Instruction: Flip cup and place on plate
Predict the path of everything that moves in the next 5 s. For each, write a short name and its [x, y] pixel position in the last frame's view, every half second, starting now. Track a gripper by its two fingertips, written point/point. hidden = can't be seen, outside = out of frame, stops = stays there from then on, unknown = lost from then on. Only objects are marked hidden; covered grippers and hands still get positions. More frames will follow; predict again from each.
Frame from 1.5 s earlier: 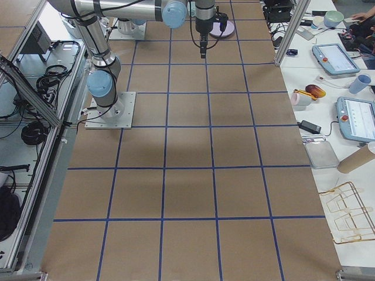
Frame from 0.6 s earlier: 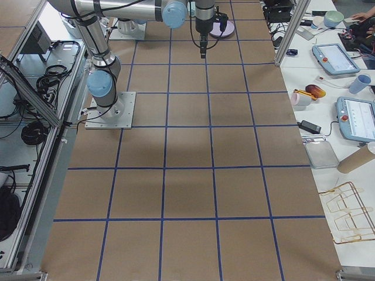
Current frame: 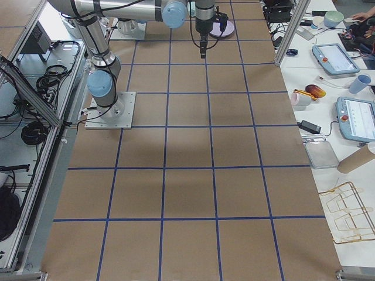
robot's left gripper: outside outside [188, 1]/outside [188, 3]/outside [188, 6]/outside [188, 8]/[188, 0] [188, 10]/[188, 2] [189, 10]/[188, 2] [189, 12]/[189, 3] [189, 12]/[189, 4] [190, 11]/[189, 7]

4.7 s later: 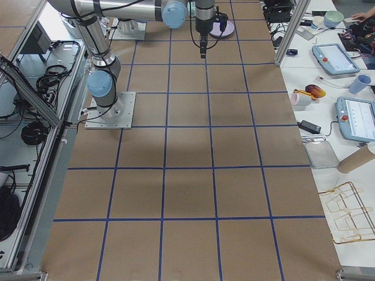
robot's left gripper: [189, 12]/[189, 4] [190, 10]/[190, 8] [190, 10]/[190, 9] [190, 9]/[190, 8] [191, 7]/[190, 6] [191, 7]/[191, 6] [192, 4]/[192, 3] outside outside outside [203, 2]/[203, 2]

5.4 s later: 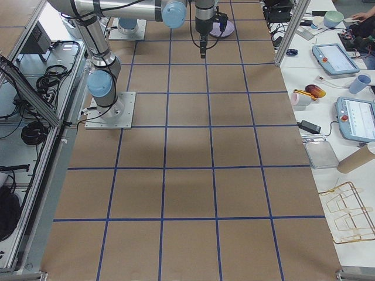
light blue cup: hidden hidden hidden [216, 17] [216, 20] [216, 23] [216, 25] stops
robot's left gripper: [206, 6]/[206, 6] [211, 11]/[211, 12] [212, 16]/[212, 16] [214, 19]/[213, 20] [216, 22]/[215, 23] [215, 27]/[215, 27] [214, 29]/[214, 29] [214, 29]/[213, 31] [215, 26]/[212, 32] [215, 25]/[212, 32] [216, 23]/[213, 30]

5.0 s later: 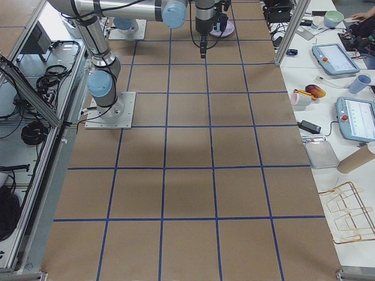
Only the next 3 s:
robot's left gripper: [216, 23]/[213, 30] [215, 19]/[212, 26] [212, 10]/[210, 17] outside/[203, 1] outside stops

